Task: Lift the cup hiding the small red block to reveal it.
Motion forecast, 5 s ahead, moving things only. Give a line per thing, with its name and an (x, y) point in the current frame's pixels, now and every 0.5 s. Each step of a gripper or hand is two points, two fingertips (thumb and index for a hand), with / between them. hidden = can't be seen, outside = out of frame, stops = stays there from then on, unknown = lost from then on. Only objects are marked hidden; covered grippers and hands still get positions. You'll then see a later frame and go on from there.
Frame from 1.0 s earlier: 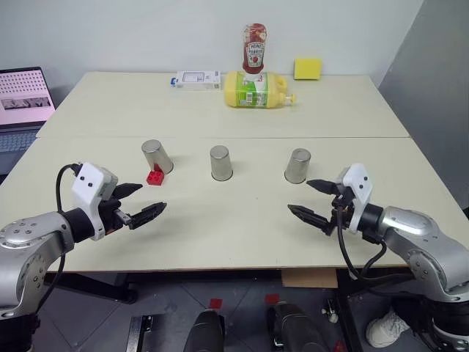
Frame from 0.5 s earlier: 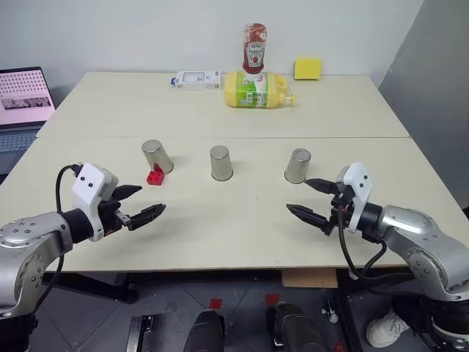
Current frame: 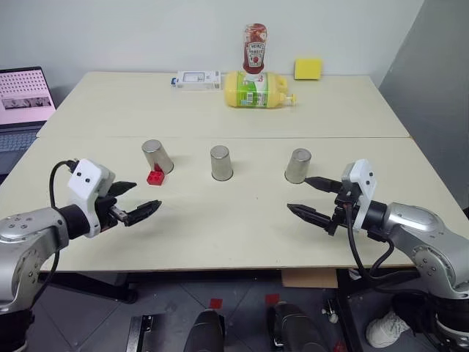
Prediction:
small red block: (155, 177) (155, 177) hidden hidden hidden hidden hidden hidden hidden hidden (208, 173)
metal cup: (158, 157) (158, 157) (154, 161) (151, 165) (166, 158) (216, 166) (214, 166) (214, 165) (212, 165) (211, 165) (242, 167)
metal cup: (221, 163) (221, 163) (221, 163) (220, 162) (202, 164) (145, 162) (142, 163) (142, 162) (140, 163) (140, 163) (136, 165)
left gripper: (137, 184)/(162, 202) (128, 186)/(154, 202) (130, 180)/(156, 197) (132, 175)/(158, 192) (136, 172)/(162, 189) (145, 170)/(169, 188) (144, 175)/(166, 196) (134, 178)/(155, 200) (131, 176)/(152, 198) (130, 173)/(152, 194) (152, 170)/(171, 194)
right gripper: (303, 180)/(287, 205) (303, 180)/(287, 206) (303, 181)/(288, 207) (303, 182)/(288, 209) (303, 182)/(287, 209) (297, 179)/(278, 204) (272, 161)/(253, 183) (226, 145)/(208, 160) (215, 155)/(198, 172) (214, 155)/(201, 168) (245, 156)/(231, 169)
hand on the left: outside outside outside outside (173, 166)/(157, 145) (228, 174)/(203, 166) outside outside outside outside outside
hand on the right: outside outside outside outside (207, 158)/(191, 173) (149, 158)/(134, 175) outside outside outside outside outside

